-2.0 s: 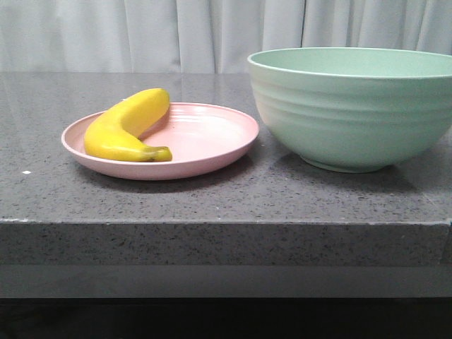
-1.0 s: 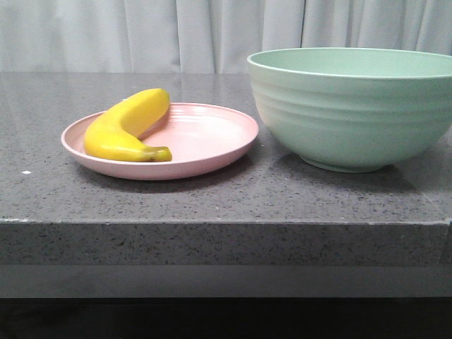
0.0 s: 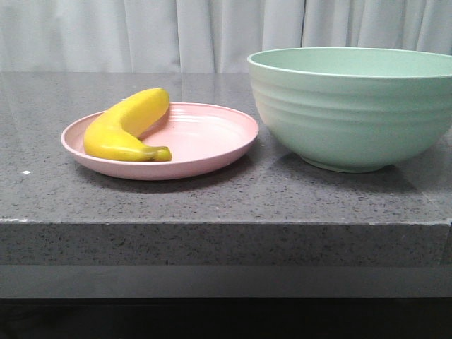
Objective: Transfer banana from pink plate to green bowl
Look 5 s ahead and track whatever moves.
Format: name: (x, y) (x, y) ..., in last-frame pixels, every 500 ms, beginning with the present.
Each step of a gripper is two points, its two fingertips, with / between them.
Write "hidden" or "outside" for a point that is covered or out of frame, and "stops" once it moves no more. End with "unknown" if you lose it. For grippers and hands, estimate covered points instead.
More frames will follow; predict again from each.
robot's left gripper: outside outside outside (98, 135)/(151, 137) (116, 179)/(163, 183) (131, 182)/(162, 184) (156, 97)/(179, 96) outside outside outside outside

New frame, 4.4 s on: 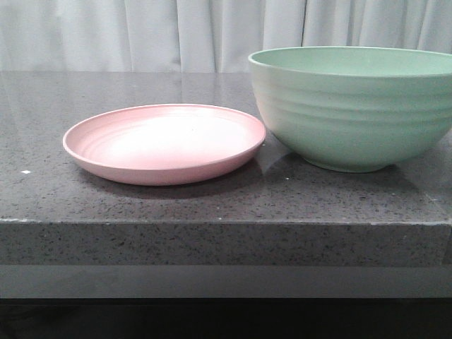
yellow banana: hidden hidden hidden (344, 66) (336, 78) (335, 85) stops
robot's right gripper: outside outside outside (374, 23)/(404, 27) outside outside outside outside stops

